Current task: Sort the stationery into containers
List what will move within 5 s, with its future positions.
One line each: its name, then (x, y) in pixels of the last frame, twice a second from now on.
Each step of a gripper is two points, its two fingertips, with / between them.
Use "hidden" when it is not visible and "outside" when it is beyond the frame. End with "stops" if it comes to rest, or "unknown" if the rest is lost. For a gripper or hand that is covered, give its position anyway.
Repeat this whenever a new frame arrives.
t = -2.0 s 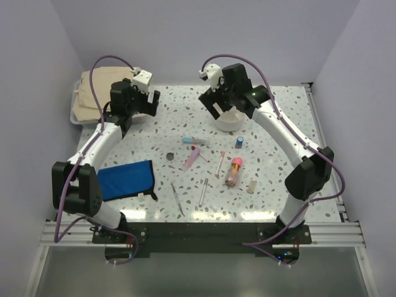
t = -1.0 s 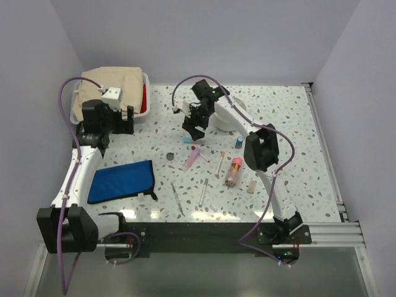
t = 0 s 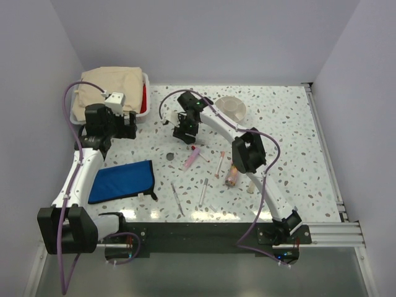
blue-capped highlighter: (196, 141) (210, 107) (234, 61) (233, 84) (235, 89) (232, 95) (227, 100) hidden hidden (225, 101) (225, 101)
robot's left gripper: (114, 124)/(136, 127) (118, 125)/(138, 129) (139, 124)/(156, 131) (141, 117)/(158, 124) (139, 115)/(157, 121) (139, 115)/(156, 122) (139, 118)/(157, 124) (138, 117)/(156, 124) (178, 142)/(190, 152) (186, 143)/(195, 150) (189, 151)/(197, 158)
robot's right gripper: (187, 143)/(188, 132) (187, 135)/(187, 132) (231, 51)/(235, 49) (230, 72)/(234, 71) (232, 81)/(236, 80) (228, 85)/(235, 84) (233, 78)/(242, 76) (198, 125)/(203, 115) (209, 113)/(221, 108) (235, 95)/(250, 93) (240, 94)/(254, 92)

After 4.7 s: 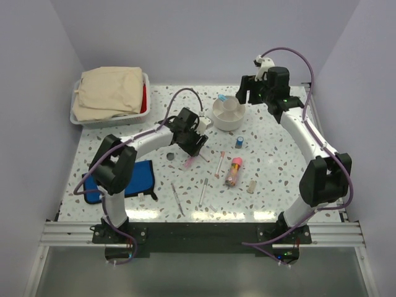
pink-purple highlighter: (192, 159) (190, 159) (194, 134) (211, 90) (229, 84) (234, 90) (230, 93) (228, 98) stops
robot's left gripper: (189, 147)/(198, 154) (192, 151)/(196, 155) (195, 133)/(198, 137) (218, 82)/(220, 86) (233, 74)/(236, 78) (237, 79)/(239, 83) (234, 81)/(236, 84) (222, 87)/(231, 96) (182, 67)/(195, 83) (165, 137)/(176, 147) (173, 158)/(181, 167)
robot's right gripper: (237, 95)/(252, 93) (240, 94)/(255, 92) (240, 96)/(255, 94) (242, 95)/(257, 93) (244, 95)/(259, 92) (245, 96)/(260, 93) (245, 97)/(259, 94) (244, 99)/(258, 96) (229, 111)/(243, 106) (210, 143)/(219, 135) (205, 151)/(216, 148)

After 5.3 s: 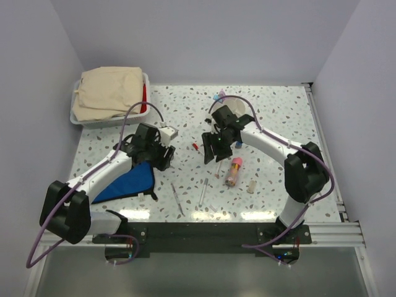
beige eraser: (252, 186) (252, 186) (252, 186) (252, 186) (252, 186) (252, 186) (251, 175) (248, 109) (242, 97) (242, 98) hidden
robot's left gripper: (159, 159)/(169, 166) (154, 145)/(166, 152) (153, 139)/(166, 146) (151, 139)/(164, 145) (149, 136)/(162, 142) (150, 136)/(163, 142) (150, 135)/(163, 141) (153, 121)/(166, 127) stops
robot's right gripper: (205, 162)/(216, 161) (216, 157)/(228, 156) (241, 141)/(255, 144) (240, 138)/(254, 138) (248, 166)/(257, 169) (250, 180)/(258, 182) (254, 174)/(255, 175) (248, 102)/(250, 103) (244, 89)/(246, 89) (239, 91)/(248, 91) (244, 100)/(255, 101)

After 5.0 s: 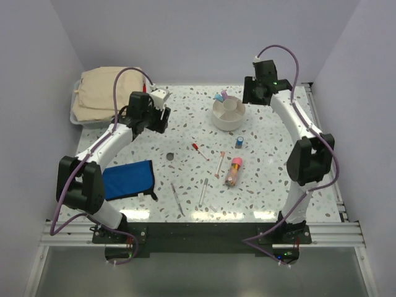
robot's left gripper: (154, 120)/(167, 125) (159, 122)/(171, 128) (161, 125)/(173, 132) (160, 125)/(172, 131) (160, 125)/(172, 132) (160, 125)/(172, 132) (160, 126)/(172, 132) (160, 126)/(172, 132) (146, 132)/(160, 138) (130, 134)/(146, 138) (108, 139)/(126, 139)
robot's right gripper: (245, 101)/(255, 102) (241, 132)/(252, 129) (236, 137)/(248, 130) (234, 139)/(245, 133) (233, 141)/(242, 134) (234, 143)/(243, 137) (236, 144)/(242, 140) (238, 143)/(243, 140) (204, 119)/(208, 114) (182, 141)/(184, 136) (172, 152)/(173, 146)

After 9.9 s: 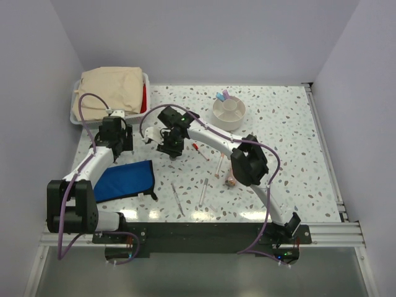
small grey-ended cylinder: (173, 157) (173, 157) (185, 140) (212, 107) (242, 94) (241, 104) (240, 108) (241, 109) hidden hidden (242, 108)
robot's left gripper: (109, 144)/(127, 144) (112, 144)/(130, 144) (112, 138)/(129, 139) (124, 123)/(138, 125) (132, 121)/(146, 125) (136, 116)/(150, 119) (136, 116)/(150, 120) (137, 116)/(151, 120) (160, 122)/(172, 129) (169, 134)/(179, 143) (137, 137)/(151, 142)
robot's right gripper: (173, 157)/(173, 151) (172, 157)/(172, 152) (180, 148)/(181, 143) (220, 97)/(223, 92) (243, 91)/(247, 87) (241, 101)/(245, 97) (239, 104)/(244, 100) (239, 105)/(249, 99) (238, 139)/(253, 138) (211, 142)/(223, 140) (194, 146)/(202, 141)

